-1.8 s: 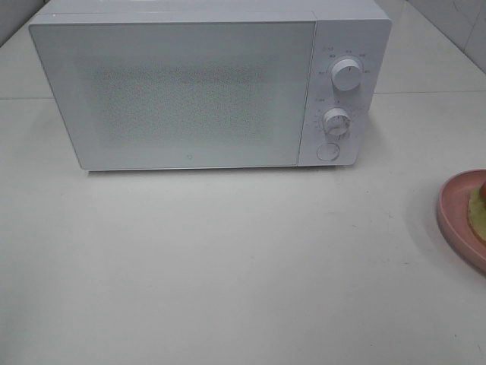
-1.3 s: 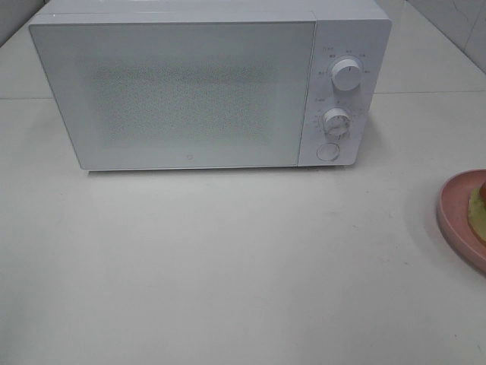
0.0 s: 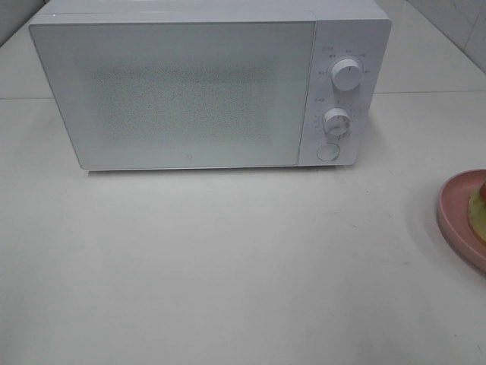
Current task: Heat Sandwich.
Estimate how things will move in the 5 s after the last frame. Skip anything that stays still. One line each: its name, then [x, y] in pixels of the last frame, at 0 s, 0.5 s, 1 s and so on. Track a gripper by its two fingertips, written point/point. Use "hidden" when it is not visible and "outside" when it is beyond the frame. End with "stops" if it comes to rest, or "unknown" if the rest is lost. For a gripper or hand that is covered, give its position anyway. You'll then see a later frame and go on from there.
black robot gripper: outside outside outside outside [433, 123]/[439, 123] [391, 158]/[397, 158] [373, 191]/[378, 191] [377, 192]/[381, 193] [380, 192]/[384, 195] [382, 193]/[383, 197] [372, 193]/[373, 197]

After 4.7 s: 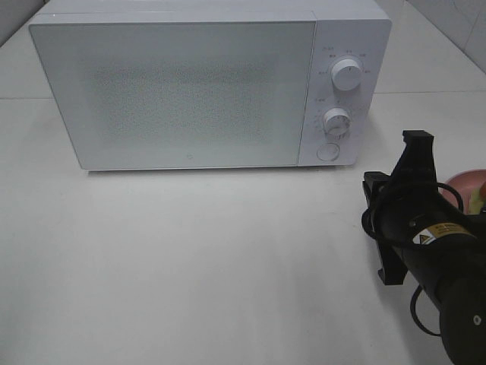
white microwave door: [181, 97] [181, 97] [181, 97] [181, 97] [181, 97] [180, 99] [172, 115] [137, 158] [112, 173] stops
black robot gripper: [382, 193]/[383, 197] [366, 193]/[367, 197] [345, 169]/[345, 173] [333, 157]/[334, 161] [330, 153]/[331, 156] [328, 151]/[329, 154] [327, 150]/[327, 153] [327, 150]/[327, 153] [327, 150]/[328, 153] [328, 155]/[329, 158] [331, 173]/[333, 176]

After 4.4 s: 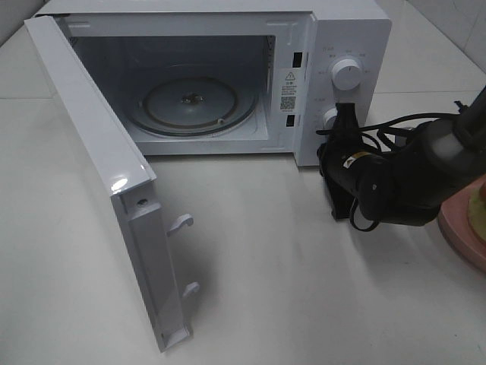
black robot gripper: [328, 151]/[329, 154] [330, 169]/[332, 173] [332, 187]/[335, 191] [340, 216]/[344, 220] [362, 256]/[367, 258] [383, 256]/[397, 253] [404, 246]/[428, 236] [425, 236]/[459, 219] [422, 244]/[470, 227] [412, 256]/[477, 241] [438, 252]/[465, 240]

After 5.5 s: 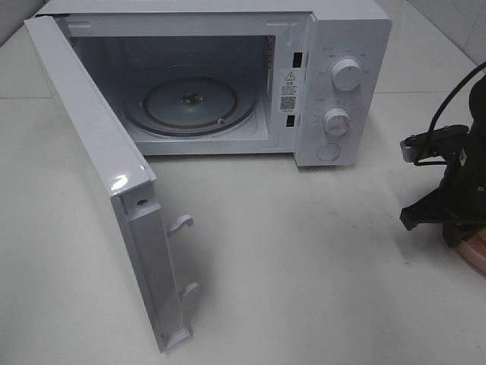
pink plate: [484, 224] [484, 217] hidden [484, 209] [484, 213] [472, 218] [451, 214] [424, 204] [396, 193] [369, 185] [341, 182]
sandwich: [484, 211] hidden hidden hidden [484, 197] [478, 203] [457, 199] [427, 187] [397, 176] [368, 167] [336, 163]
black robot gripper: [452, 246]/[458, 242] [465, 246]/[471, 241] [478, 236]/[484, 232] [465, 239]/[471, 235] [446, 250]/[452, 245] [431, 266]/[437, 259] [425, 265]/[430, 258] [415, 259]/[418, 251] [405, 252]/[406, 244] [393, 246]/[393, 236] [378, 238]/[378, 229]

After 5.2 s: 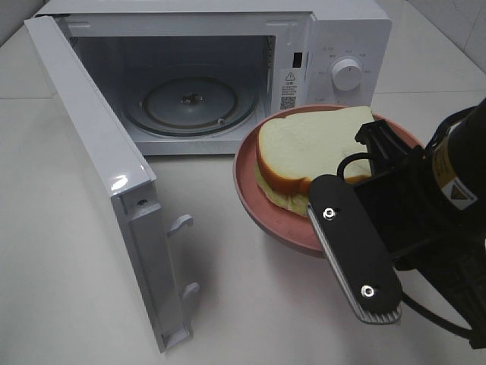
pink plate: [330, 181] [303, 173] [292, 182] [261, 178] [236, 162] [216, 149] [197, 136] [186, 128] [177, 120] [178, 112] [185, 105]
sandwich: [323, 162] [300, 156] [288, 166] [259, 163] [235, 149] [215, 136] [197, 125] [185, 118] [176, 110] [176, 102] [184, 95]
black robot gripper: [372, 235]/[372, 226] [355, 217]/[355, 209] [348, 218]/[348, 209] [316, 207]/[316, 200] [288, 188]/[288, 180] [264, 171]/[264, 164] [243, 156]/[243, 150] [228, 149]/[228, 142] [216, 142]/[216, 136] [210, 136]/[210, 130] [210, 132]/[210, 125]

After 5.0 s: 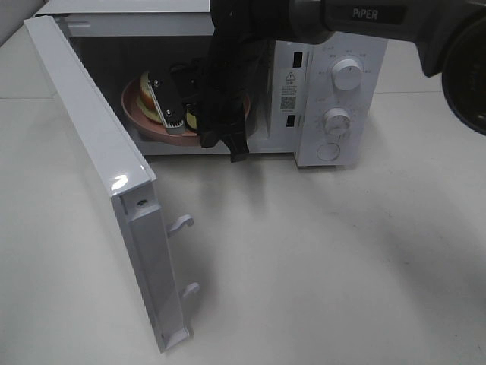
black robot gripper: [210, 132]/[210, 125] [211, 128]/[211, 121] [208, 132]/[209, 117] [207, 141]/[208, 109] [215, 147]/[216, 110] [229, 157]/[230, 118] [257, 179]/[259, 133] [299, 209]/[305, 153] [339, 227]/[354, 160] outside outside

